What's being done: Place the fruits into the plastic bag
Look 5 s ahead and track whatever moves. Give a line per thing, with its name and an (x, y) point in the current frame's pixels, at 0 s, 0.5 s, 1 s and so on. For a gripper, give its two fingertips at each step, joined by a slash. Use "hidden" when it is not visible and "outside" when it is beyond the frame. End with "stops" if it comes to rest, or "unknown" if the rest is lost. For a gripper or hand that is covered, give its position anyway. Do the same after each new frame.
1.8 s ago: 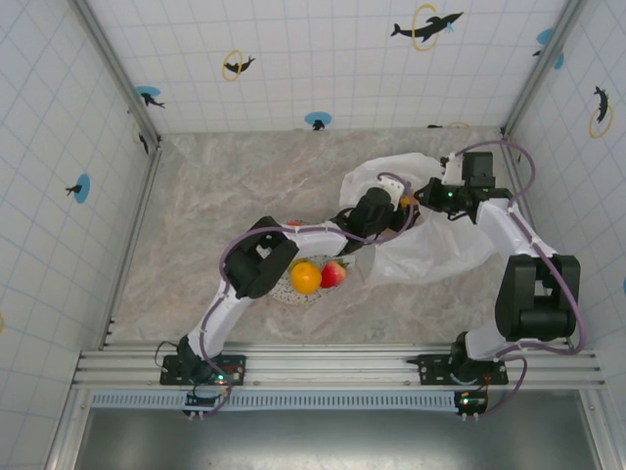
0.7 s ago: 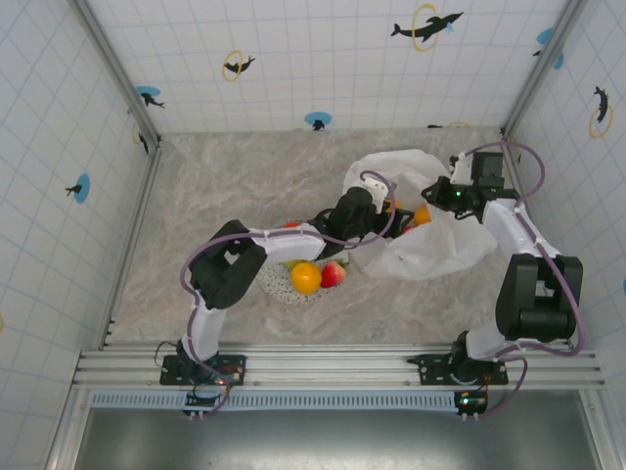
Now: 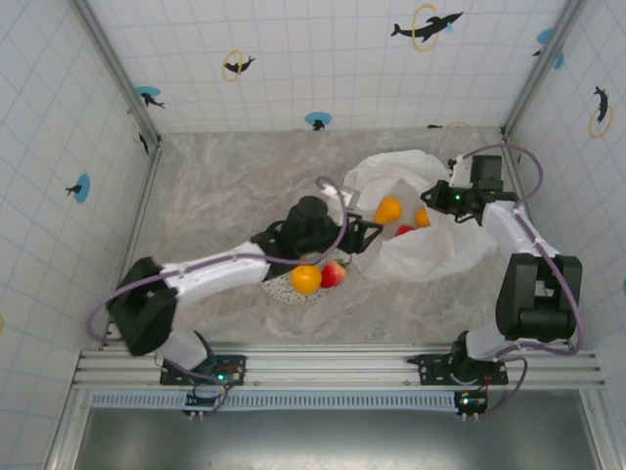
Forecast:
large orange: (305, 278) (305, 278) (305, 278) (305, 278) (304, 277) (308, 270) (336, 248) (386, 218) (392, 213) (391, 204) (395, 205)
orange-yellow pear: (388, 211) (388, 211) (388, 211) (388, 211) (388, 211) (388, 211) (389, 211) (390, 212) (395, 210) (397, 201) (400, 199)
robot's left gripper: (363, 219)/(382, 228) (285, 244)/(314, 247) (287, 272)/(317, 273) (287, 279)/(318, 281) (289, 280)/(317, 281) (288, 279)/(312, 282) (339, 238)/(362, 247) (378, 220)/(399, 232) (385, 209)/(406, 222) (384, 197)/(406, 209) (389, 195)/(411, 208)

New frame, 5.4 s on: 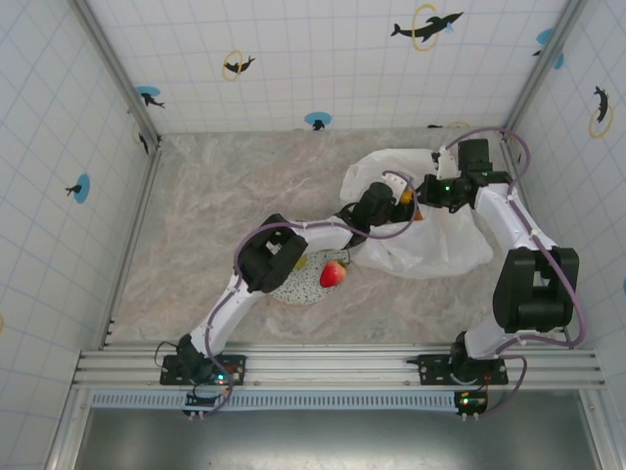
large orange: (400, 205) (401, 207) (396, 211) (394, 215) (393, 216) (393, 217) (394, 220) (393, 225) (391, 230) stops
orange-yellow pear: (405, 198) (406, 198) (403, 195) (402, 195) (402, 195) (401, 196) (397, 197) (394, 200) stops
robot's left gripper: (399, 191)/(420, 203) (395, 197)/(420, 211) (389, 191)/(415, 207) (386, 193)/(409, 212) (345, 182)/(374, 202) (348, 193)/(366, 207) (371, 190)/(371, 190) (374, 198)/(374, 198) (344, 186)/(351, 188) (308, 210)/(336, 218) (276, 243)/(307, 247)
robot's right gripper: (412, 195)/(412, 195) (417, 194)/(417, 194) (418, 200)/(418, 200) (422, 203)/(422, 203) (421, 203)/(421, 203) (421, 203)/(421, 203) (430, 200)/(430, 200) (436, 198)/(436, 198) (427, 206)/(427, 206) (421, 204)/(421, 204) (416, 205)/(416, 205)

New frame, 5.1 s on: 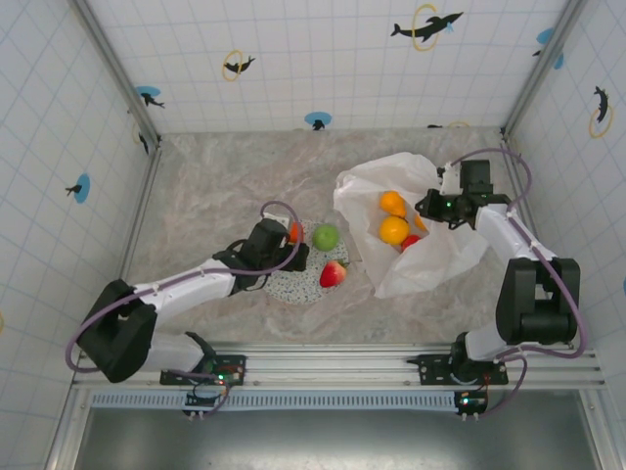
yellow-green pear: hidden (292, 255) (291, 255) (343, 241) (385, 226) (390, 210) (400, 203) (402, 204) (405, 209) (408, 215) (408, 215)
robot's left gripper: (276, 245)/(307, 250) (279, 252)/(308, 256) (285, 255)/(305, 257) (314, 253)/(333, 260) (381, 223)/(399, 233) (382, 202)/(402, 211) (395, 193)/(414, 203) (395, 195)/(417, 205) (390, 195)/(417, 208) (385, 198)/(413, 211) (369, 232)/(389, 244)
robot's right gripper: (415, 206)/(415, 206) (415, 208)/(415, 208) (415, 208)/(415, 208) (414, 209)/(414, 209) (413, 208)/(413, 208) (413, 204)/(413, 204) (414, 194)/(414, 194) (414, 193)/(414, 193) (417, 193)/(417, 193) (424, 192)/(424, 192) (424, 193)/(424, 193)

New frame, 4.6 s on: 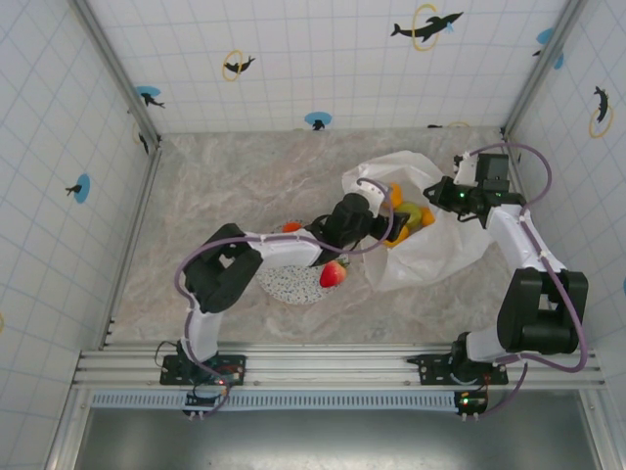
red-orange tangerine: (292, 233) (292, 233) (292, 233) (292, 233) (292, 233) (292, 233) (290, 232) (304, 235) (353, 237) (384, 226) (379, 214)
robot's left gripper: (383, 204)/(409, 217) (361, 240)/(381, 252) (320, 246)/(344, 258) (267, 233)/(299, 236) (276, 234)/(307, 236) (283, 231)/(309, 233) (287, 231)/(302, 232) (282, 223)/(297, 223) (361, 239)/(373, 248) (380, 215)/(393, 225) (365, 194)/(378, 202)

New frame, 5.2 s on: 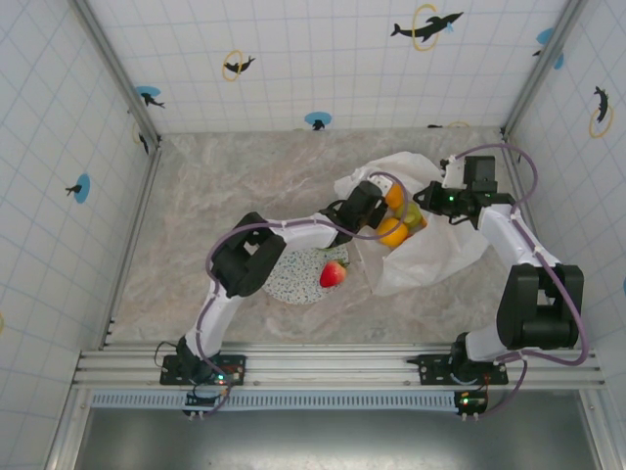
round green fruit: (325, 237) (325, 237) (325, 237) hidden (325, 237) (325, 237) (324, 237) (318, 238) (312, 239) (316, 240) (359, 243)
robot's left gripper: (371, 195)/(384, 203) (370, 196)/(390, 208) (371, 218)/(389, 231) (366, 246)/(380, 261) (320, 255)/(341, 271) (280, 239)/(310, 245) (302, 240)/(331, 246) (314, 235)/(339, 240) (317, 233)/(337, 236) (295, 238)/(316, 242) (353, 249)/(370, 262)

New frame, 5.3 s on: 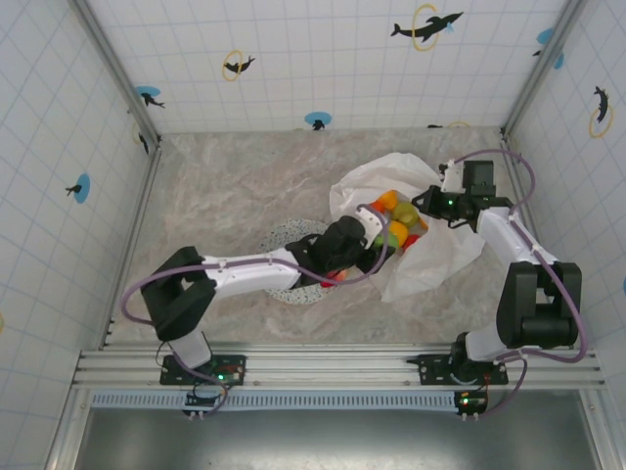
round green fruit: (385, 244) (396, 220) (393, 202) stops
robot's left gripper: (376, 237)/(393, 251) (383, 204)/(400, 218) (384, 190)/(401, 202) (388, 188)/(410, 204) (382, 189)/(406, 206) (377, 209)/(399, 227) (381, 229)/(397, 248) (359, 242)/(375, 263) (331, 249)/(349, 269) (296, 237)/(320, 251) (296, 248)/(320, 260)
robot's right gripper: (412, 201)/(412, 201) (411, 192)/(411, 192) stops

